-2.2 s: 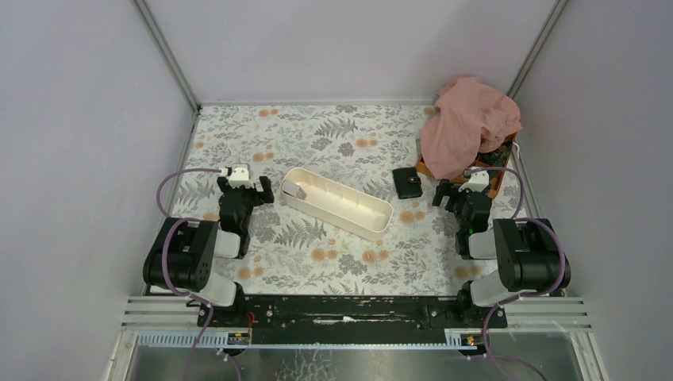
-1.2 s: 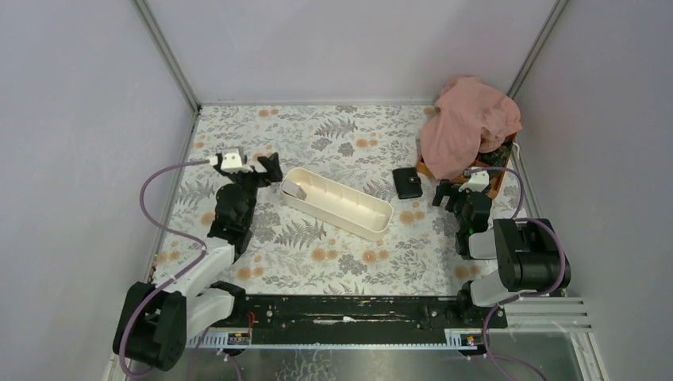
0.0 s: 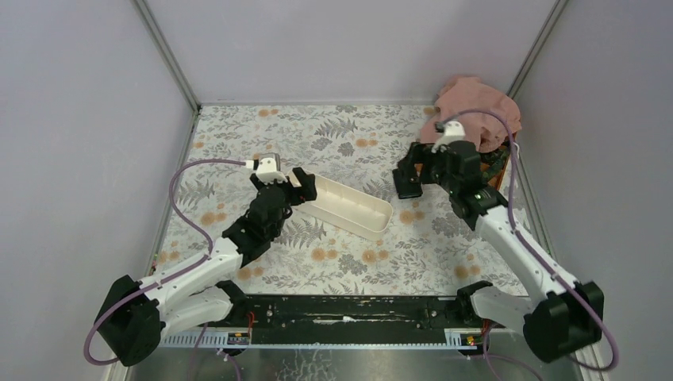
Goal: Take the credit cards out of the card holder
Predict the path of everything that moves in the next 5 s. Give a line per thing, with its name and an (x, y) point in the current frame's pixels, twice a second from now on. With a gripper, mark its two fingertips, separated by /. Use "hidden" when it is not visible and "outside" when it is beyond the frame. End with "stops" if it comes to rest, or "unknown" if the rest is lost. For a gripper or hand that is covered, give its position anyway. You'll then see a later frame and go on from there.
cream oblong tray: (336, 202) (336, 202) (336, 202) (336, 202) (336, 201) (337, 196) (335, 185) (332, 177) stops
robot's left gripper: (287, 179)/(315, 175) (285, 178)/(312, 174) (284, 177)/(312, 173) (285, 176)/(313, 173) (285, 176)/(313, 173) (285, 176)/(314, 173) (285, 177)/(314, 173) (285, 177)/(314, 173) (288, 178)/(317, 175) (329, 183)/(355, 185) (364, 176)/(389, 177)
robot's right gripper: (399, 164)/(426, 161) (360, 186)/(378, 173) (345, 194)/(356, 183) (345, 195)/(354, 186) (351, 193)/(355, 189) (354, 188)/(354, 188) (353, 179)/(353, 179) (345, 172)/(345, 172) (341, 176)/(357, 172) (396, 177)/(396, 177) (414, 183)/(414, 183)

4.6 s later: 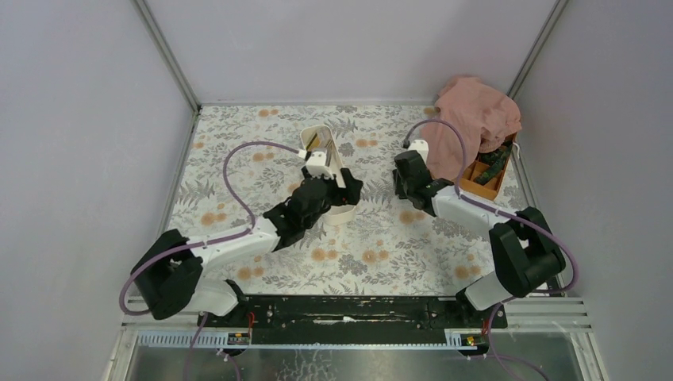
cream oblong tray: (328, 175) (328, 175) (325, 175) (321, 176) (321, 176) (320, 176) (317, 176) (310, 179) (307, 183) (304, 187) (302, 191)
robot's left gripper: (337, 180)/(363, 182) (366, 178)/(391, 179) (357, 183)/(381, 181) (340, 187)/(364, 184) (328, 183)/(345, 181) (323, 199)/(323, 199) (307, 210)/(307, 210) (296, 212)/(296, 212) (284, 216)/(284, 216) (281, 221)/(281, 221) (284, 226)/(284, 226)
robot's right gripper: (403, 182)/(403, 182) (415, 184)/(415, 184) (420, 183)/(420, 183) (418, 184)/(418, 184) (416, 185)/(417, 185) (416, 186)/(416, 186) (413, 189)/(414, 189) (413, 189)/(413, 189) (404, 184)/(405, 184) (362, 158)/(362, 158) (333, 164)/(333, 164)

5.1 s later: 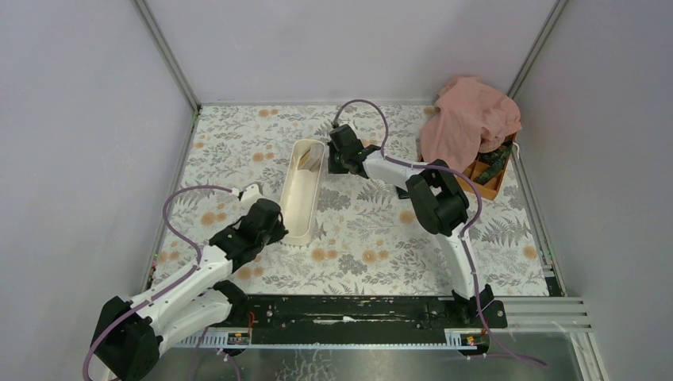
black card holder: (407, 182) (407, 182) (407, 182) (407, 182) (407, 182) (401, 183) (395, 184) (394, 185) (393, 185) (382, 188) (374, 198)
robot's left gripper: (285, 227)/(285, 227) (283, 230)/(283, 230) (278, 225)/(280, 225) (306, 190)/(326, 187) (318, 181)/(347, 180) (329, 193)/(357, 195) (330, 194)/(357, 198) (333, 192)/(356, 197) (312, 178)/(340, 178) (314, 188)/(340, 188) (319, 187)/(344, 188)
robot's right gripper: (329, 166)/(329, 166) (319, 171)/(319, 171) (330, 171)/(330, 171) (383, 156)/(406, 159) (390, 173)/(408, 173) (396, 183)/(416, 184) (380, 187)/(397, 185) (382, 189)/(400, 188) (390, 188)/(412, 186) (377, 189)/(396, 186) (372, 207)/(390, 203)

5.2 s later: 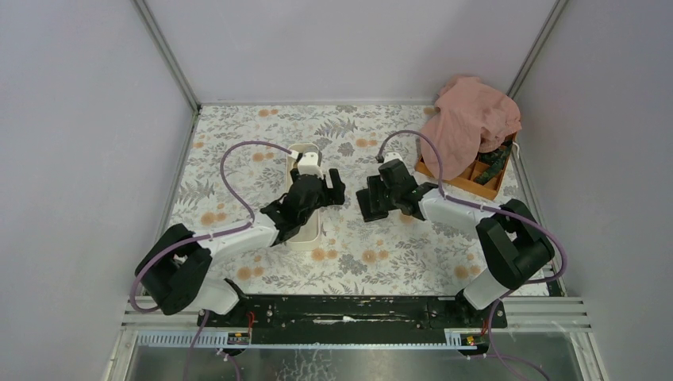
robot's left gripper: (320, 185)/(346, 186) (339, 191)/(364, 196) (340, 193)/(364, 199) (340, 195)/(365, 200) (340, 194)/(365, 199) (340, 192)/(365, 197) (341, 193)/(366, 198) (353, 198)/(371, 200) (367, 207)/(373, 209) (380, 219)/(386, 221) (380, 220)/(386, 223)
robot's right gripper: (371, 202)/(390, 198) (372, 201)/(388, 197) (378, 197)/(379, 197) (380, 200)/(382, 200) (382, 187)/(384, 187) (390, 195)/(392, 195) (403, 210)/(405, 210) (408, 214)/(410, 215) (408, 213)/(410, 213) (406, 207)/(413, 207) (407, 200)/(411, 201)

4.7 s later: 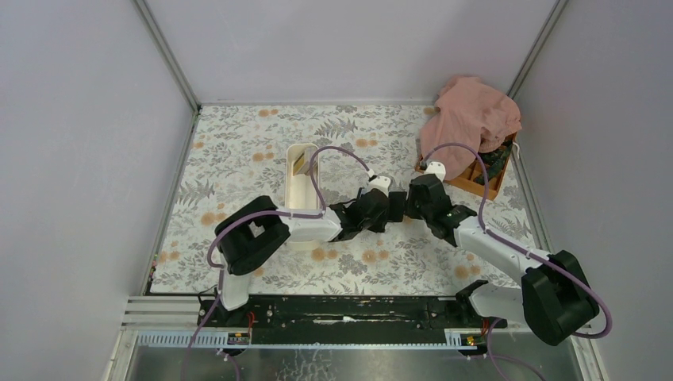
black card holder: (382, 206) (381, 207) (381, 207) (381, 207) (381, 207) (382, 208) (386, 207) (391, 204) (393, 202) stops
robot's left gripper: (381, 219)/(386, 221) (380, 220)/(386, 223) (366, 208)/(388, 214) (355, 204)/(379, 208) (364, 209)/(386, 214) (375, 214)/(395, 220) (380, 213)/(399, 219) (389, 214)/(407, 220) (386, 211)/(405, 217) (385, 209)/(403, 216) (379, 207)/(397, 213)
robot's right gripper: (407, 202)/(413, 203) (403, 199)/(403, 199) (400, 209)/(400, 209) (399, 211)/(399, 211) (399, 211)/(399, 211) (399, 211)/(399, 211) (400, 211)/(400, 211) (406, 200)/(406, 200) (400, 200)/(400, 200) (405, 198)/(405, 198) (406, 188)/(408, 188)

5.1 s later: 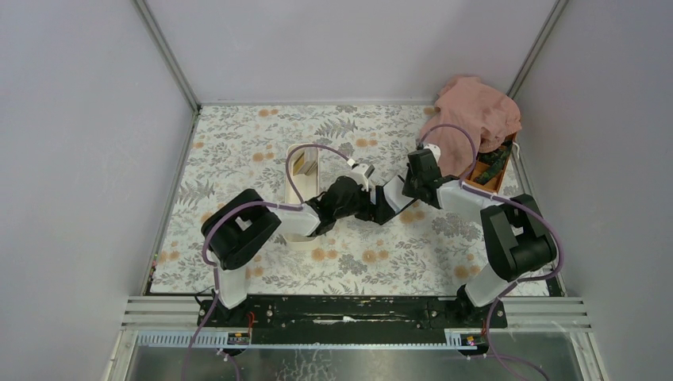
robot's left gripper: (377, 207)/(395, 212) (376, 207)/(395, 212) (373, 202)/(392, 206) (370, 205)/(388, 207) (372, 203)/(391, 204) (379, 201)/(398, 203) (395, 202)/(413, 204) (398, 201)/(416, 203) (365, 166)/(384, 166) (361, 183)/(381, 182) (366, 194)/(383, 195)
robot's right gripper: (406, 187)/(410, 187) (410, 191)/(414, 191) (414, 211)/(415, 211) (412, 212)/(413, 212) (411, 212)/(412, 212) (410, 211)/(412, 212) (408, 212)/(410, 212) (415, 206)/(423, 207) (411, 192)/(411, 192) (393, 181)/(395, 181) (389, 195)/(396, 197)

